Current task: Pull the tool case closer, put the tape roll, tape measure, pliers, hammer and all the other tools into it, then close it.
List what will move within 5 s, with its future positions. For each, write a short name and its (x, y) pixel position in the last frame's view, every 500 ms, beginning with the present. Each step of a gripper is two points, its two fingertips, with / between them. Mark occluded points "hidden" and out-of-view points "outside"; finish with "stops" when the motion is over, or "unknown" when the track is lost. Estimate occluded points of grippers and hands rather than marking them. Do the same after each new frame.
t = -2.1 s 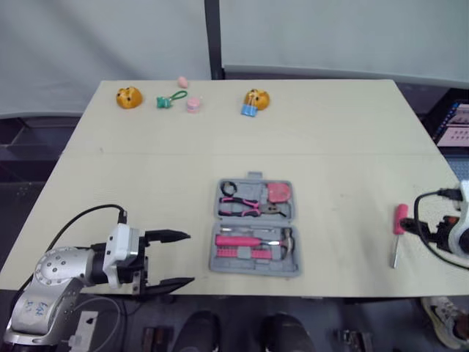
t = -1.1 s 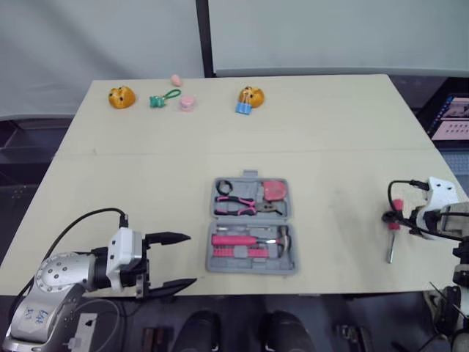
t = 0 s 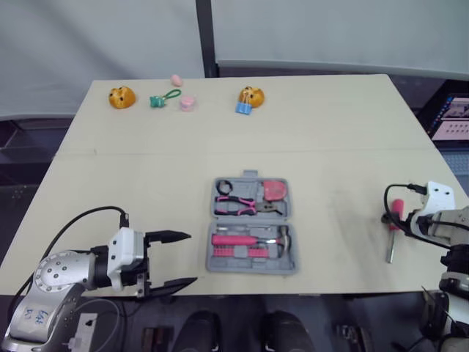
pink-handled screwdriver: (395, 227) (395, 227) (370, 216) (328, 211) (294, 223) (266, 238) (248, 249) (246, 252) (244, 255) (241, 259) (236, 263)
left gripper: (191, 235)/(198, 278) (191, 235)/(197, 278) (169, 233)/(173, 273) (150, 237)/(152, 279) (146, 244)/(146, 288) (146, 249)/(144, 294) (146, 252)/(142, 298) (145, 253)/(142, 299) stops
right gripper: (381, 219)/(403, 222) (391, 219)/(400, 221) (366, 213)/(375, 212) (325, 213)/(332, 209) (292, 227)/(298, 219) (265, 245)/(269, 234) (248, 258)/(251, 245) (245, 262)/(248, 248) (242, 266)/(245, 251) (238, 271)/(241, 255) (233, 276)/(236, 258)

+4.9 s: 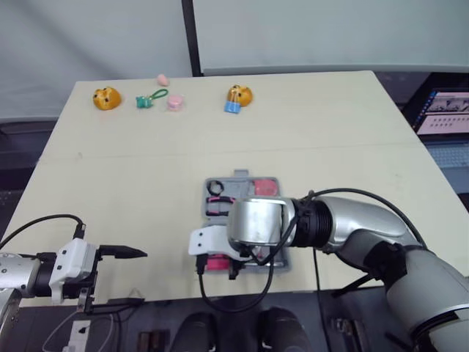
pink-handled screwdriver: (236, 263) (238, 263) (240, 263) (241, 263) (243, 263) stops
left gripper: (147, 254)/(145, 300) (150, 253)/(149, 298) (153, 252)/(152, 296) (155, 252)/(154, 296) (160, 249)/(158, 293) (153, 245)/(155, 289) (153, 245)/(155, 289) (153, 245)/(155, 289) (153, 246)/(155, 290) (152, 243)/(155, 286) (152, 239)/(156, 281)
right gripper: (232, 276)/(236, 258) (234, 275)/(237, 258) (237, 274)/(239, 257) (241, 274)/(245, 257) (243, 262)/(246, 253) (241, 248)/(243, 245) (238, 254)/(240, 252) (238, 258)/(239, 256) (238, 261)/(240, 258) (241, 262)/(243, 259) (245, 262)/(246, 260)

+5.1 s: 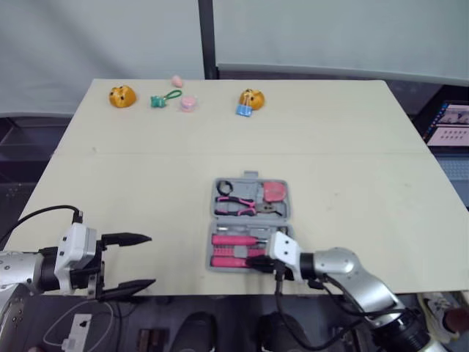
pink-handled screwdriver: (246, 263) (247, 263) (248, 263) (248, 263) (248, 263) (248, 263) (248, 263) (248, 264) (246, 272) (244, 279) (242, 281)
grey tool case: (251, 226) (252, 226) (253, 226) (254, 226) (254, 226) (254, 226) (254, 226) (253, 227) (251, 233) (249, 238) (247, 241)
left gripper: (152, 238)/(156, 280) (150, 242)/(152, 270) (148, 245)/(149, 259) (152, 245)/(151, 248) (181, 232)/(180, 235) (209, 220)/(208, 223) (220, 217)/(218, 219) (219, 219)/(217, 221) (217, 224)/(215, 226) (214, 230)/(212, 232) (213, 233)/(211, 235)
right gripper: (245, 263)/(247, 260) (280, 271)/(282, 269) (315, 280)/(316, 278) (339, 282)/(340, 280) (321, 257)/(322, 255) (303, 232)/(305, 230) (290, 223)/(292, 221) (286, 223)/(288, 221) (284, 228)/(286, 226) (282, 234)/(284, 232) (281, 236)/(283, 234)

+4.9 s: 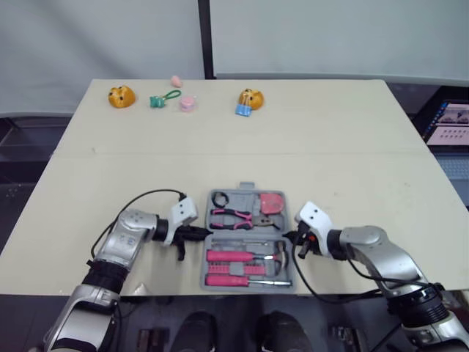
left gripper: (213, 232)/(211, 235) (212, 235)/(210, 237) (197, 237)/(196, 240) (172, 250)/(173, 258) (198, 267)/(203, 296) (206, 275)/(207, 293) (213, 283)/(212, 289) (218, 285)/(216, 288) (216, 277)/(214, 280) (219, 274)/(217, 277) (208, 274)/(206, 277)
right gripper: (281, 236)/(284, 234) (281, 236)/(283, 234) (290, 238)/(292, 236) (319, 239)/(320, 236) (310, 214)/(312, 212) (293, 204)/(295, 204) (277, 193)/(279, 195) (269, 193)/(273, 196) (267, 193)/(272, 197) (266, 192)/(270, 196) (272, 205)/(272, 215)

